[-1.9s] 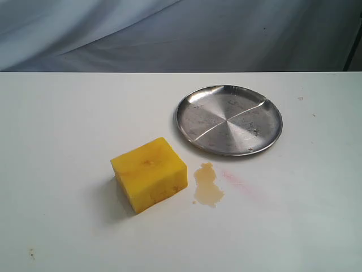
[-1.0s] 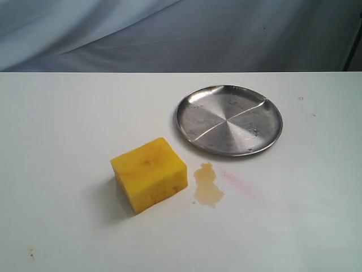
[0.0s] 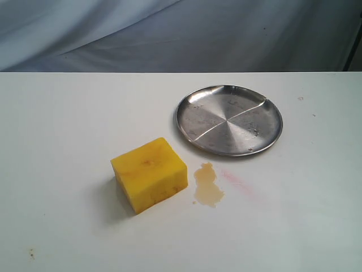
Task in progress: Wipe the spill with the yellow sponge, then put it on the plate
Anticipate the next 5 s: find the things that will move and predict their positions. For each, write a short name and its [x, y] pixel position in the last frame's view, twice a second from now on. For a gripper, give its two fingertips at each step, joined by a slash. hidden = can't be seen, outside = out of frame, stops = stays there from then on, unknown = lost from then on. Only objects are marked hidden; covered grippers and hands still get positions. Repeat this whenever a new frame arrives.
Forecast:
yellow sponge: [149, 175] [149, 175] [149, 175] [149, 175] [149, 175] [149, 175] [149, 175] [152, 183] [166, 196] [201, 184] [259, 178]
robot's right gripper: outside outside [355, 20]/[355, 20] [212, 104]/[220, 103] [157, 149]/[186, 140] [141, 167]/[167, 157] [144, 165]/[171, 154] [156, 170]/[159, 169] [175, 188]/[178, 187] [209, 175]/[213, 174] [266, 172]/[270, 172]

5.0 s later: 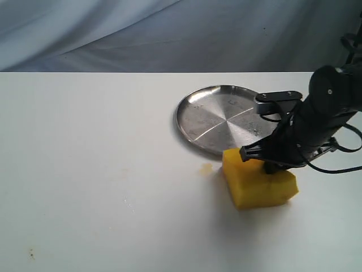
yellow sponge: [259, 178] [230, 173] [197, 171] [170, 179] [200, 180] [231, 181] [203, 183] [166, 152] [188, 128] [180, 167] [156, 183]
robot's right gripper: [266, 172]/[270, 172] [247, 169]/[250, 168] [194, 167]/[198, 167] [176, 178]/[179, 177] [263, 179]/[267, 179] [276, 178]/[280, 178] [206, 179]/[210, 178] [164, 151]/[167, 150] [199, 121]/[201, 121] [190, 163]/[193, 162] [150, 174]/[153, 174]

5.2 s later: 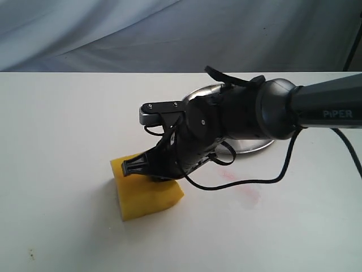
yellow sponge: [146, 185] [203, 190] [241, 156] [247, 91] [238, 110] [236, 120] stops
robot's right gripper: [152, 180]/[155, 179] [211, 183]/[214, 182] [244, 147]/[247, 146] [256, 92]/[259, 93] [244, 110]/[250, 112] [250, 61]/[277, 67] outside outside outside outside outside

